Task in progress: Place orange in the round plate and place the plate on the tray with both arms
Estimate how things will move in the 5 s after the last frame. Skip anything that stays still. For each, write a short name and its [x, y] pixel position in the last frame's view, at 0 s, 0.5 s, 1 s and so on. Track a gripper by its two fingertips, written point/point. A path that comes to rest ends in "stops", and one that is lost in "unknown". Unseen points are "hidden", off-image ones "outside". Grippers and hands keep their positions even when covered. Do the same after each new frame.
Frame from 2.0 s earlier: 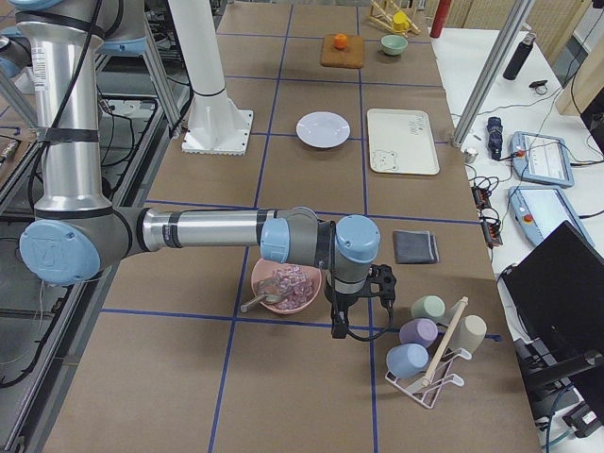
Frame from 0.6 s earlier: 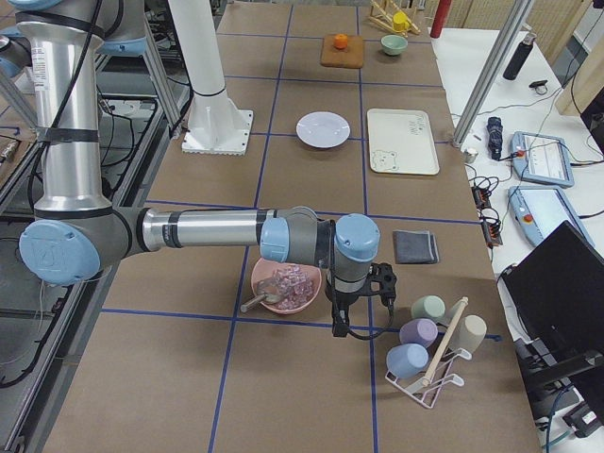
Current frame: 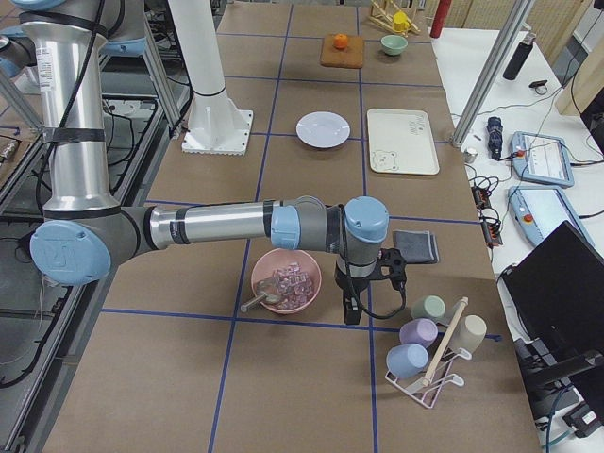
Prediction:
orange: [341, 42] [341, 42] [341, 42] [341, 41] [345, 41] [349, 40] [348, 49] [336, 81] [328, 110] [324, 123] [321, 128]
robot's left gripper: outside/[342, 4] [344, 15]/[343, 24] [346, 27]/[346, 36] [344, 34]/[343, 43] [341, 39]/[339, 47] [343, 40]/[341, 47] [351, 44]/[353, 51] [331, 81]/[335, 89] [325, 113]/[329, 122] [319, 123]/[323, 132] [318, 125]/[322, 135]
robot's right gripper: [344, 287]/[348, 321] [341, 291]/[343, 325] [342, 287]/[345, 320] [343, 280]/[345, 313] [344, 278]/[346, 311] [350, 258]/[350, 291] [359, 214]/[359, 244] [361, 188]/[360, 215] [364, 166]/[362, 191] [360, 153]/[358, 178] [357, 148]/[355, 172]

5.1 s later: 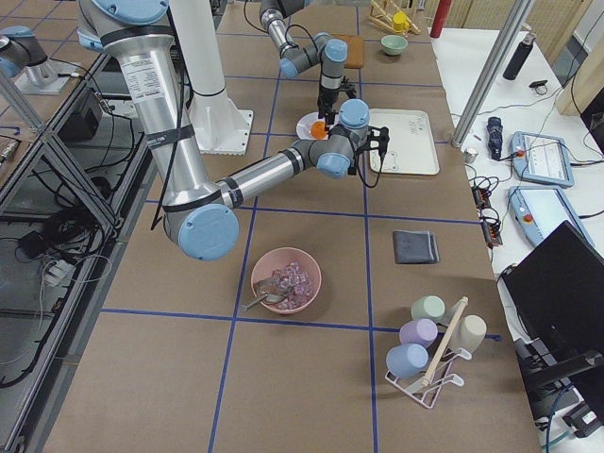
orange: [320, 129] hidden hidden [320, 129] [320, 129] [321, 129] [322, 127] [326, 122] [345, 114] [365, 107] [383, 106]
white round plate: [323, 129] [323, 129] [323, 129] [323, 129] [323, 129] [324, 129] [324, 127] [328, 123] [345, 116] [362, 109] [378, 108]
robot's left gripper: [322, 121]/[327, 132] [350, 89]/[358, 98] [364, 64]/[370, 73] [366, 56]/[372, 64] [367, 53]/[372, 61] [367, 52]/[372, 61] [366, 53]/[371, 61] [366, 53]/[371, 61] [367, 45]/[372, 55] [366, 31]/[368, 43] [365, 20]/[365, 33]
robot's right gripper: [356, 147]/[353, 171] [342, 138]/[339, 161] [337, 137]/[332, 159] [330, 132]/[325, 153] [324, 130]/[319, 151] [325, 128]/[320, 149] [324, 125]/[319, 146] [325, 126]/[322, 137] [330, 123]/[330, 124] [347, 113]/[347, 114] [377, 114]/[377, 115]

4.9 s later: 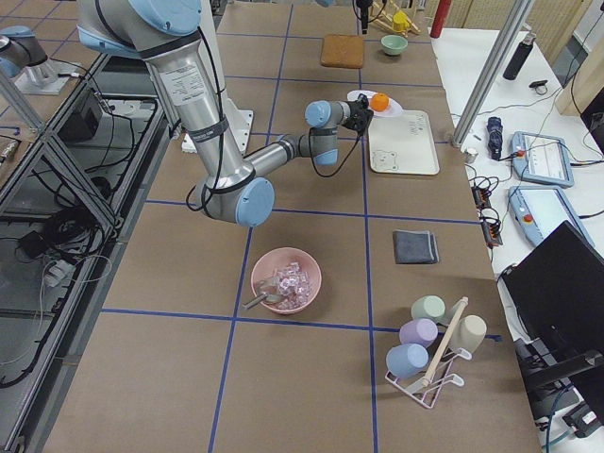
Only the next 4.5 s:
orange: [379, 102] [392, 115] [404, 128] [407, 132] stops
white round plate: [375, 104] [387, 117] [399, 131] [402, 137] stops
robot's left gripper: [365, 22]/[365, 35] [366, 19]/[365, 31] [366, 18]/[366, 31] [366, 17]/[366, 30] [367, 15]/[367, 28] [366, 10]/[366, 22] outside/[356, 6] outside outside outside
robot's right gripper: [369, 111]/[369, 113] [391, 124]/[390, 125] [396, 135]/[395, 136] [399, 143]/[394, 151] [400, 169]/[393, 190] [384, 219]/[385, 244] [346, 271]/[347, 303] [329, 286]/[329, 319] [328, 289]/[327, 322] [328, 288]/[326, 322]

